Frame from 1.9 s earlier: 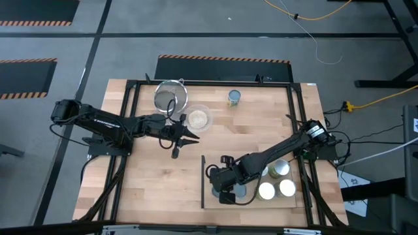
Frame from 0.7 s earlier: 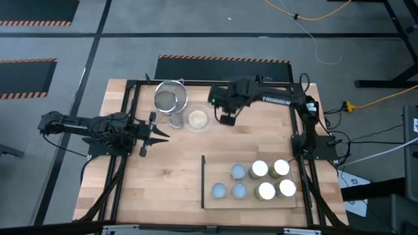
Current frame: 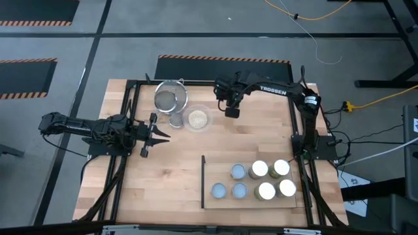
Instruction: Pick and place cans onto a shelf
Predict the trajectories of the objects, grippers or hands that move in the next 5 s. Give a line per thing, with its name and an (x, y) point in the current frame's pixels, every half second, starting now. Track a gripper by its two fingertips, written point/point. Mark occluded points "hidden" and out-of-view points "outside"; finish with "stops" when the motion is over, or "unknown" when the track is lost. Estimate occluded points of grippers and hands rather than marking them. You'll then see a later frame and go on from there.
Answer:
robot's right gripper: (231, 105)/(231, 102) (233, 103)/(234, 100) (232, 102)/(233, 99) (230, 100)/(231, 97) (233, 101)/(233, 98) (234, 100)/(235, 97) (234, 100)/(234, 98) (231, 103)/(231, 103) (226, 113)/(226, 113) (221, 149)/(221, 148) (217, 168)/(217, 168)

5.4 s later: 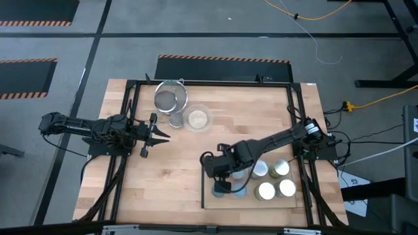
robot's left gripper: (170, 138)/(170, 141) (170, 138)/(170, 141) (170, 138)/(170, 141) (170, 138)/(170, 141) (170, 138)/(170, 141) (170, 138)/(170, 141) (170, 138)/(170, 141) (170, 138)/(170, 141) (170, 138)/(170, 141) (171, 135)/(170, 138) (170, 124)/(171, 127)
robot's right gripper: (216, 172)/(216, 172) (218, 175)/(218, 175) (219, 176)/(219, 175) (219, 176)/(219, 175) (218, 177)/(219, 175) (219, 177)/(219, 175) (218, 176)/(218, 174) (228, 160)/(227, 158) (242, 147)/(242, 145) (256, 138)/(256, 136) (269, 135)/(269, 133)

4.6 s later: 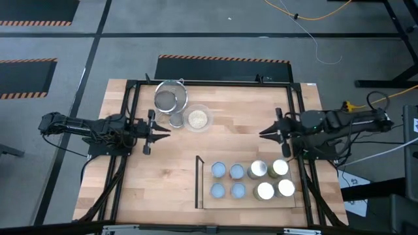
robot's left gripper: (171, 132)/(171, 136) (170, 121)/(171, 124) (171, 122)/(171, 125) (171, 124)/(171, 127) (165, 119)/(165, 122) (162, 120)/(162, 123) (164, 123)/(164, 126) (165, 121)/(165, 124) (165, 120)/(165, 122) (166, 125)/(166, 128) (166, 127)/(166, 130)
robot's right gripper: (259, 137)/(259, 135) (271, 134)/(271, 132) (275, 134)/(275, 132) (270, 137)/(270, 135) (270, 137)/(270, 135) (270, 137)/(270, 135) (268, 139)/(267, 137) (263, 139)/(263, 137) stops

